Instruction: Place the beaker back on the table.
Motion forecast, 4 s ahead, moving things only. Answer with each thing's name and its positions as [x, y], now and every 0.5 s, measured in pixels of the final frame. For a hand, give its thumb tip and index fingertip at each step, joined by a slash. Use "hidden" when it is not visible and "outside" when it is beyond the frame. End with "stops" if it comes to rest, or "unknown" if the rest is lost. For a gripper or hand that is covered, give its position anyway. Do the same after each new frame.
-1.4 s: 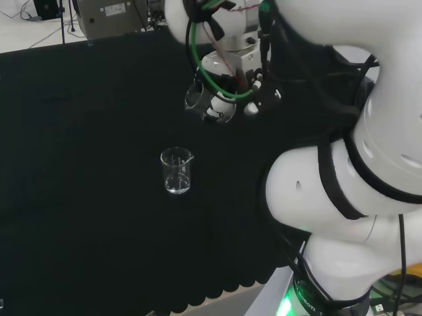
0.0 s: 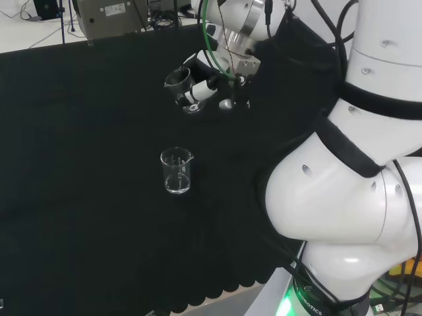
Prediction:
clear glass beaker: [185, 90] [183, 95] [181, 101] [180, 105] [182, 108] [183, 110] stops
white and black robot hand: [179, 103]/[181, 72] [177, 106]/[179, 79] [174, 110]/[176, 86] [174, 114]/[175, 90] [176, 116]/[177, 93] [179, 120]/[179, 93] [181, 121]/[182, 91] [184, 108]/[184, 76] [187, 95]/[187, 61]

